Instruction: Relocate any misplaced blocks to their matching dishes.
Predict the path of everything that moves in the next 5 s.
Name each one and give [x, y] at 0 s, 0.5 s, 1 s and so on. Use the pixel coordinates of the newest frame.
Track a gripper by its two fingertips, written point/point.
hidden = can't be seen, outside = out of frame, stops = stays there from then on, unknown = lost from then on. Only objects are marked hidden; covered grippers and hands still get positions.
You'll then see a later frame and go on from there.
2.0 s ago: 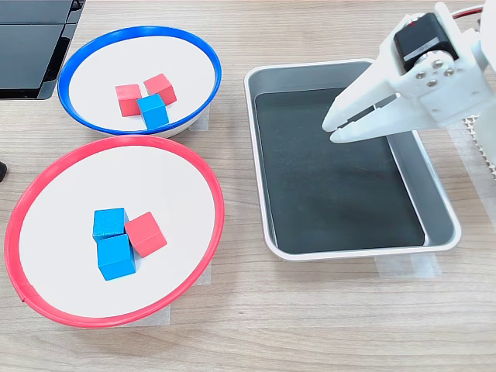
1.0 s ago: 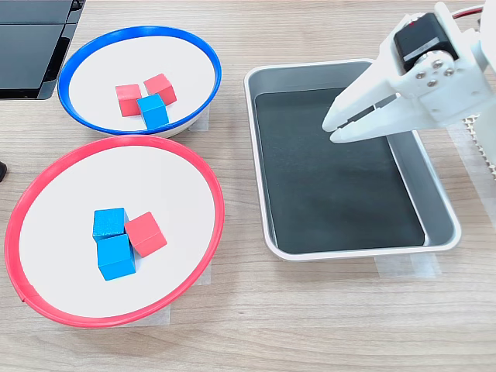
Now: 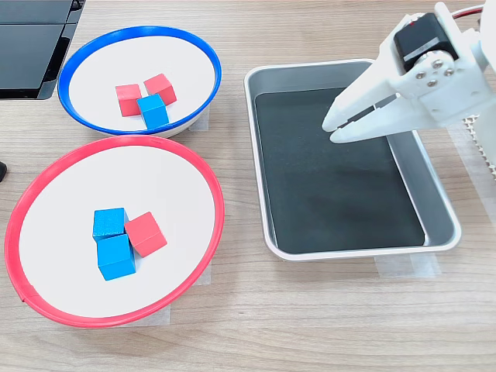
blue cube: [116, 257] [116, 257] [116, 257] [116, 257] [116, 257] [116, 257] [116, 254] [112, 251] [110, 251] [108, 254] [100, 244]
red cube: [146, 234] [146, 234] [146, 234] [146, 234] [146, 234] [146, 234] [146, 234] [144, 226] [143, 216] hidden [145, 215]
gripper: [334, 129]/[334, 129] [334, 129]/[334, 129] [326, 122]/[326, 122] [231, 127]/[231, 127] [144, 197]/[142, 184] [142, 271]/[136, 241] [154, 278]/[148, 248] [134, 282]/[129, 251] [131, 263]/[129, 235] [123, 268]/[123, 255] [118, 267]/[118, 266]

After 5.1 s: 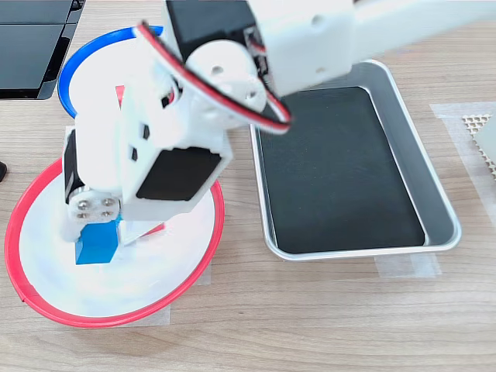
blue cube: [98, 241] [129, 149] [151, 80] [138, 98] [125, 112] [127, 105] [127, 105] [127, 105] [127, 105] [123, 105] [110, 99]
red cube: [129, 100] [129, 100] [129, 100] [129, 99] [130, 93] [133, 87] [133, 87] [133, 87] [130, 87] stops
blue cube: hidden hidden [153, 112] [153, 112] [153, 111] [153, 110] [153, 110] [153, 110] [153, 110] [148, 111] [134, 111]
gripper: [111, 261]/[111, 260] [111, 149]/[111, 148] [162, 101]/[162, 100] [141, 120]/[141, 119] [135, 128]/[132, 108] [174, 132]/[168, 110] [188, 108]/[184, 95] [176, 98]/[176, 98] [173, 107]/[173, 106] [172, 128]/[172, 127] [151, 123]/[151, 123]

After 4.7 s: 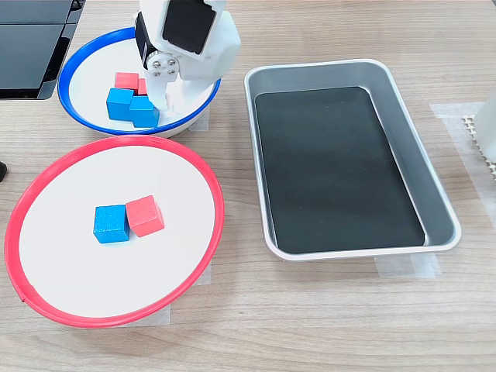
blue cube: [120, 105] [103, 95] [94, 89] [96, 88] [99, 89] stops
red cube: [151, 91] [153, 91] [154, 91] [156, 91] [160, 85] [151, 85] [152, 85] stops
blue cube: [144, 112] [127, 110] [117, 109] [119, 108] [124, 107] [126, 109] [126, 109] [126, 109] [126, 110] stops
gripper: [169, 129]/[169, 129] [150, 122]/[150, 122] [153, 122]/[150, 109] [166, 124]/[162, 111] [168, 114]/[164, 100] [157, 111]/[154, 95] [159, 107]/[154, 90] [158, 101]/[155, 87] [163, 114]/[158, 99] [160, 114]/[154, 98] [169, 122]/[164, 107]

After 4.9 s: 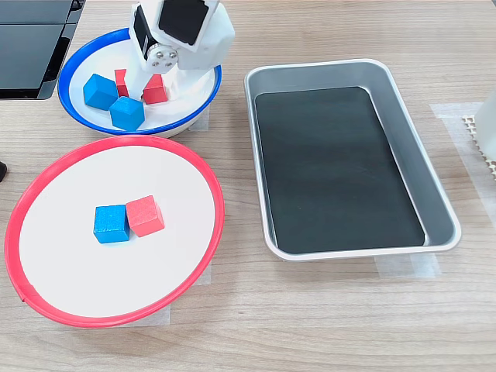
red cube: [154, 88] [154, 88] [155, 88] [156, 86] [160, 82] [115, 77] [124, 169] [140, 258] [119, 249] stops
gripper: [168, 121]/[163, 105] [176, 123]/[172, 108] [165, 120]/[162, 107] [166, 111]/[165, 99] [166, 106]/[166, 106] [115, 75]/[115, 75] [134, 216]/[133, 215] [167, 269]/[166, 268] [160, 243]/[125, 230] [139, 207]/[105, 195] [111, 199]/[77, 184]

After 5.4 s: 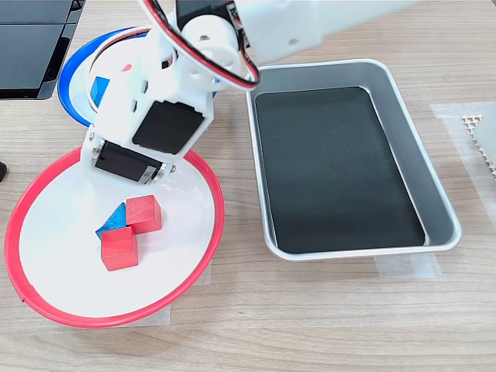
blue cube: [112, 222] [112, 222] [112, 219] [111, 218] [112, 194] [123, 144] [162, 63] [161, 71] [157, 106] [157, 113] [157, 112]
red cube: [119, 249] [119, 249] [130, 247] stops
gripper: [120, 206]/[88, 193] [112, 214]/[79, 202] [128, 225]/[95, 214] [128, 226]/[111, 221] [120, 221]/[119, 220] [129, 159]/[128, 159] [168, 82]/[167, 81] [168, 96]/[167, 95] [175, 121]/[165, 116] [175, 117]/[154, 107] [184, 76]/[167, 66]

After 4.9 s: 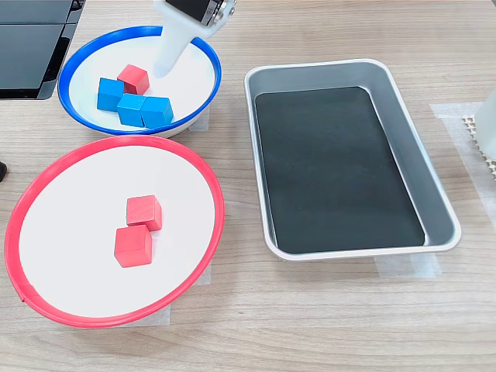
blue cube: [133, 110] [133, 110] [133, 110] [124, 109] [120, 109] [118, 110] [118, 110] [119, 111] stops
gripper: [179, 76]/[159, 64] [183, 79]/[169, 71] [179, 96]/[166, 89] [154, 104]/[141, 96] [153, 98]/[137, 88] [154, 97]/[135, 86] [156, 87]/[136, 75] [147, 83]/[125, 69] [152, 96]/[133, 85] [150, 95]/[131, 84] [149, 100]/[143, 97]

